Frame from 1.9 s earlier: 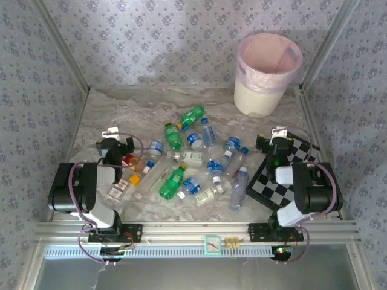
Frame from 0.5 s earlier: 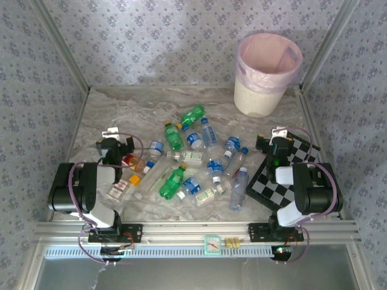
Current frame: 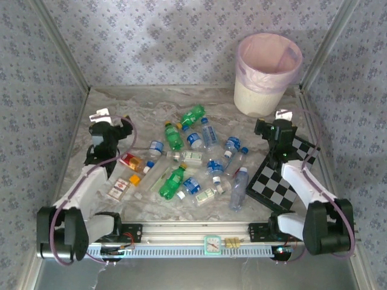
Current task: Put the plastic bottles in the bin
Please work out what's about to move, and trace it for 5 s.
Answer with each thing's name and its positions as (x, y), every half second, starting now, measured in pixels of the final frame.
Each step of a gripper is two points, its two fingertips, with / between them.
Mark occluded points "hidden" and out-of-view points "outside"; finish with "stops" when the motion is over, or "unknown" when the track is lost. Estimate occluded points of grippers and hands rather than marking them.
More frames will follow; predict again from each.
clear bottle with white cap: (239, 190) (239, 190) (239, 190) (239, 190) (238, 186) (237, 155) (241, 99) (268, 47) (270, 42) hidden hidden
robot's left gripper: (102, 124)/(124, 117) (135, 145)/(153, 139) (142, 141)/(160, 136) (138, 144)/(156, 138) (134, 144)/(152, 136) (127, 145)/(145, 136) (129, 147)/(148, 140) (131, 148)/(150, 142) (121, 148)/(141, 141) (115, 149)/(135, 141) (112, 158)/(131, 148)
robot's right gripper: (263, 121)/(286, 125) (237, 150)/(257, 155) (231, 184)/(249, 188) (233, 195)/(247, 198) (232, 196)/(242, 199) (234, 169)/(244, 171) (232, 107)/(241, 109) (264, 53)/(273, 56) (260, 59)/(269, 62) (255, 55)/(275, 62) (241, 49)/(266, 52)

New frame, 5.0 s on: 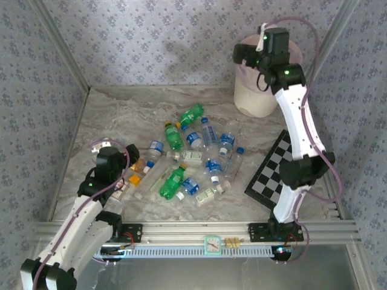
bottle with red and orange label: (133, 163) (133, 163) (133, 162) (133, 162) (132, 160) (131, 146) (143, 129) (149, 129) (149, 129) (149, 129) (160, 120)
robot's left gripper: (112, 158)/(131, 148) (114, 168)/(130, 152) (119, 171)/(131, 153) (124, 168)/(133, 153) (125, 167)/(131, 156) (123, 145)/(129, 135) (142, 125)/(147, 118) (145, 127)/(151, 120) (145, 127)/(151, 121) (144, 129)/(151, 120) (118, 125)/(130, 111)
robot's right gripper: (240, 50)/(265, 53) (206, 102)/(229, 99) (206, 119)/(228, 118) (206, 122)/(228, 121) (204, 122)/(226, 121) (184, 129)/(202, 125) (157, 145)/(169, 137) (155, 145)/(164, 139) (155, 147)/(161, 143) (155, 146)/(159, 144) (167, 136)/(171, 134)

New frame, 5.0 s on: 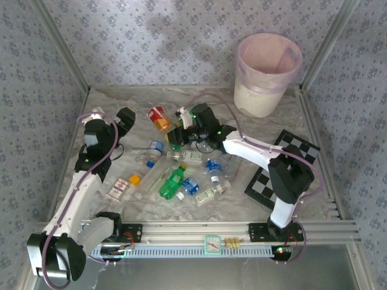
bottle with red and orange label: (160, 120) (210, 79) hidden hidden hidden hidden hidden hidden hidden hidden hidden
robot's left gripper: (118, 125)/(130, 111) (127, 143)/(137, 127) (144, 138)/(158, 127) (146, 140)/(160, 129) (145, 142)/(160, 131) (142, 143)/(157, 132) (135, 147)/(153, 138) (140, 152)/(157, 144) (145, 157)/(163, 151) (145, 156)/(160, 152) (147, 155)/(158, 153)
robot's right gripper: (167, 136)/(170, 135) (216, 93)/(221, 92) (269, 58)/(275, 60) (267, 59)/(273, 61) (262, 57)/(277, 61) (248, 53)/(269, 56) (217, 81)/(240, 79) (202, 107)/(223, 106) (196, 120)/(217, 118) stops

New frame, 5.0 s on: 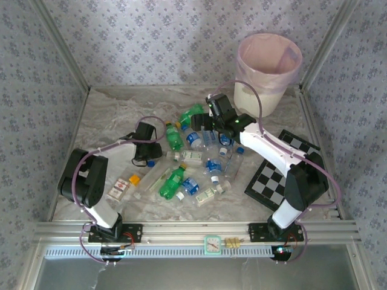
blue-label bottle with blue cap: (152, 150) (152, 133) (164, 134) (172, 135) (175, 134) (180, 133) (207, 114) (243, 62) (258, 56) (262, 57) hidden
robot's left gripper: (147, 155)/(158, 153) (149, 137)/(159, 135) (165, 133)/(173, 134) (173, 135)/(181, 137) (173, 134)/(184, 137) (168, 131)/(184, 134) (142, 135)/(160, 129) (141, 140)/(159, 133) (142, 141)/(160, 134) stops
robot's right gripper: (196, 121)/(217, 119) (187, 120)/(206, 117) (174, 116)/(187, 113) (168, 123)/(179, 121) (169, 123)/(176, 121) (176, 120)/(183, 119) (208, 99)/(218, 99) (243, 48)/(255, 49) (270, 36)/(282, 39) (258, 57)/(270, 59) (254, 48)/(276, 53)

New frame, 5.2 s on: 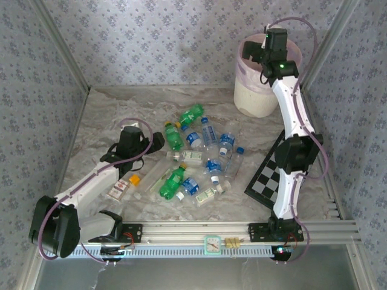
tall clear square bottle: (154, 177) (154, 177) (154, 177) (155, 177) (154, 177) (152, 177) (152, 177) (156, 164) (164, 149) (171, 141) (179, 133)
robot's left gripper: (142, 144)/(160, 137) (141, 155)/(160, 150) (143, 172)/(164, 170) (143, 178)/(163, 177) (144, 184)/(162, 184) (145, 182)/(162, 182) (147, 185)/(160, 185) (152, 168)/(164, 167) (167, 137)/(177, 136) (179, 132)/(187, 132) (184, 135)/(191, 136)
robot's right gripper: (250, 47)/(273, 50) (220, 79)/(243, 79) (211, 111)/(232, 112) (211, 114)/(231, 116) (210, 114)/(231, 116) (210, 114)/(231, 116) (211, 114)/(231, 116) (204, 113)/(224, 115) (185, 114)/(200, 112) (176, 122)/(187, 118) (175, 119)/(182, 118)

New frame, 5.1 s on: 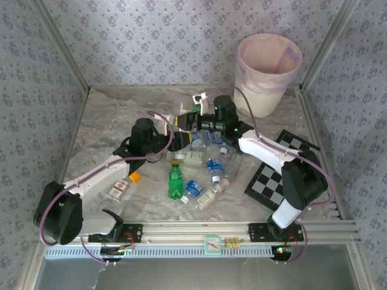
tall clear square bottle: (180, 131) (194, 122) (214, 105) (250, 64) (256, 59) (261, 55) (261, 59) hidden hidden hidden hidden
robot's left gripper: (184, 135)/(192, 136) (177, 129)/(191, 131) (147, 136)/(165, 128) (145, 142)/(162, 134) (147, 144)/(164, 136) (146, 148)/(164, 139) (147, 149)/(165, 141) (148, 149)/(165, 141) (157, 153)/(175, 148) (161, 176)/(181, 178) (160, 186)/(179, 188)
robot's right gripper: (175, 119)/(182, 118) (179, 118)/(187, 116) (206, 93)/(218, 92) (257, 42)/(271, 45) (272, 25)/(285, 31) (258, 50)/(271, 54) (255, 53)/(272, 58) (252, 47)/(274, 52) (225, 73)/(248, 73) (213, 116)/(234, 118) (208, 116)/(228, 118)

